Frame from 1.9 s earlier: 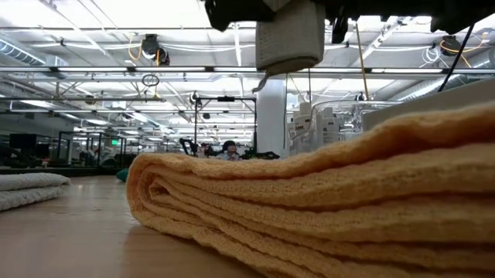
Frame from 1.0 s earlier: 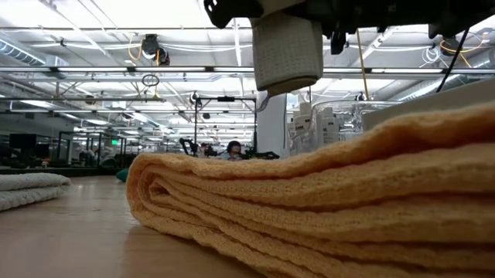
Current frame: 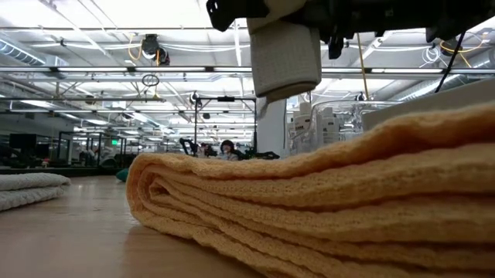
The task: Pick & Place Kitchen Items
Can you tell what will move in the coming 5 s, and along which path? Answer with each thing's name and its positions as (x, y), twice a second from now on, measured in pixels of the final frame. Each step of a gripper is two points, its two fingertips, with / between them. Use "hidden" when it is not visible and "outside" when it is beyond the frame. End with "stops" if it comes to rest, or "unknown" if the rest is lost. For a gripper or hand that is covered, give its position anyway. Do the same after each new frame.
white waffle towel: (285, 51) (284, 48) (277, 42) (268, 57) (263, 73) (274, 89) (278, 98) (283, 78) (316, 40) (360, 39) (377, 41)
robot's left gripper: outside/(266, 8) outside/(258, 0) outside outside (254, 28)/(255, 28) (257, 49)/(258, 49) (257, 50)/(258, 49) (258, 52)/(263, 49) (238, 9)/outside outside outside
robot's right gripper: (284, 18)/(284, 18) (284, 19)/(284, 19) (284, 23)/(284, 25) (284, 42)/(285, 52) outside/(283, 14) (267, 1)/(269, 15) (262, 53)/(266, 58) (271, 53)/(271, 54) outside (341, 8)/(341, 8) outside

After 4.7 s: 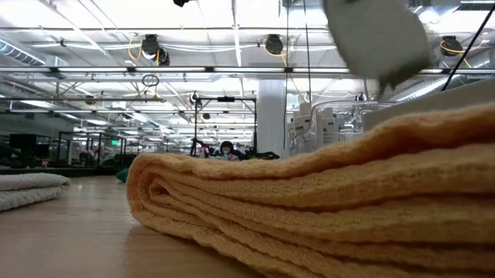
white waffle towel: (377, 39) (376, 42) (367, 66) (339, 114) hidden hidden hidden hidden hidden hidden hidden
robot's left gripper: outside outside outside outside (230, 0)/outside (230, 0)/outside (230, 0)/outside outside (232, 6)/outside stops
robot's right gripper: (346, 2)/(346, 2) outside (357, 11)/(357, 11) (323, 92)/(323, 92) (331, 105)/(331, 105) (359, 124)/(358, 124) (377, 107)/(364, 117) (345, 70)/(338, 75) (353, 154)/(353, 154) (350, 164)/(350, 164) (342, 173)/(342, 173)

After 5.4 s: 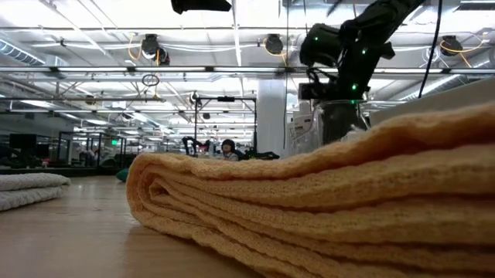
teal cloth: (139, 175) (139, 175) (139, 175) (139, 175) (139, 175) (139, 173) (138, 171) (156, 150) (202, 100) (200, 99) (196, 101)
robot's left gripper: (231, 7)/outside (231, 7)/outside (202, 65)/(211, 53) (141, 146)/(130, 155) (143, 163)/(127, 183) (134, 179)/(122, 194) (130, 189)/(130, 190) (157, 140)/(157, 140) (180, 82)/(180, 82) stops
robot's right gripper: (324, 151)/(324, 151) (324, 120)/(324, 120) (325, 42)/(325, 42) (323, 46)/(323, 46) (321, 36)/(321, 36) (321, 36)/(321, 36) (321, 36)/(321, 36) (320, 35)/(320, 35) (315, 26)/(314, 28) (255, 20)/(257, 32) (197, 54)/(205, 63)

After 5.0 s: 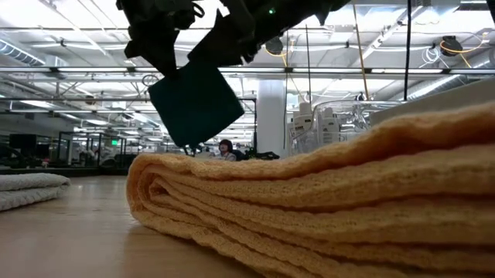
teal cloth: (196, 101) (193, 101) (225, 90) (286, 84) (330, 120) (340, 140) (340, 144) hidden hidden hidden hidden
robot's left gripper: (176, 81)/(176, 81) (175, 82)/(175, 82) (180, 68)/(182, 64) (174, 57)/(176, 52) (179, 54)/(181, 49) (182, 52)/(184, 47) (182, 52)/(184, 47) (181, 51)/(183, 45) (45, 68)/(28, 54) (3, 163)/outside (66, 156)/(58, 149)
robot's right gripper: (197, 54)/(205, 63) (207, 72)/(209, 75) (228, 67)/(228, 67) (299, 46)/(299, 46) (345, 103)/(345, 103) (354, 123)/(354, 123) (362, 128)/(358, 132) (362, 87)/(354, 104) (371, 54)/(353, 75) (367, 37)/(348, 58) (368, 38)/(348, 58)

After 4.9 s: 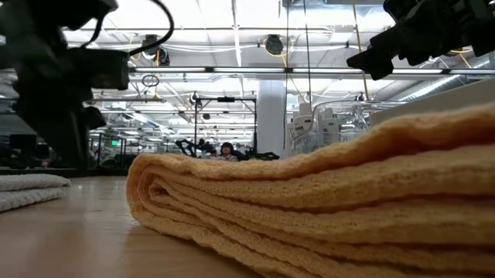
white waffle towel: (28, 190) (28, 190) (28, 190) (38, 187) (114, 145) (174, 111) (184, 111) (191, 111) (223, 104) (296, 64) (379, 17)
robot's left gripper: (86, 168)/(80, 166) (4, 176)/outside outside outside (95, 118)/(94, 118) (167, 66)/(167, 66) (171, 76)/(171, 76) (176, 73)/(175, 73) (187, 64)/(186, 62) stops
robot's right gripper: (368, 38)/(348, 58) (369, 39)/(349, 58) (369, 39)/(349, 58) (369, 39)/(349, 58) (342, 29)/(330, 49) (269, 19)/(265, 36) (210, 40)/(210, 53) (203, 64)/(205, 73) (224, 61)/(224, 61) (301, 28)/(301, 28) outside

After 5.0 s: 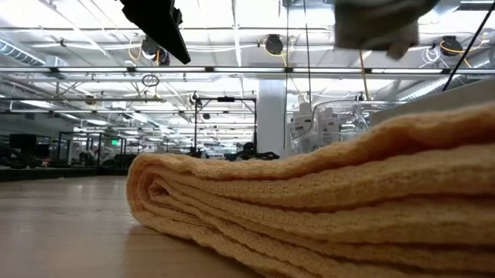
white waffle towel: (379, 17) (364, 59) (348, 100) (345, 140) (352, 154) (353, 155) (353, 155) hidden hidden (353, 155) (353, 155)
orange folded towel: (333, 201) (333, 201) (333, 201) (333, 201) (333, 201) (333, 201) (332, 202) (320, 202) (260, 157) (209, 110) (214, 108)
robot's left gripper: (189, 62)/(188, 59) (189, 62)/(188, 59) (189, 62)/(188, 59) (189, 62)/(188, 59) (205, 53)/(206, 46) (216, 141)/(225, 101) (198, 206)/(208, 145) (196, 202)/(197, 193) (163, 105)/(162, 105) (181, 53)/(181, 52) (183, 35)/(182, 34)
robot's right gripper: outside (370, 5)/(370, 5) (343, 69)/(343, 69) (341, 121)/(341, 121) (339, 117)/(336, 114) (334, 72)/(330, 71) (335, 68)/(330, 67) (328, 53)/(324, 54) (316, 20)/(308, 44) (253, 11)/(245, 33) (232, 18)/(212, 48)

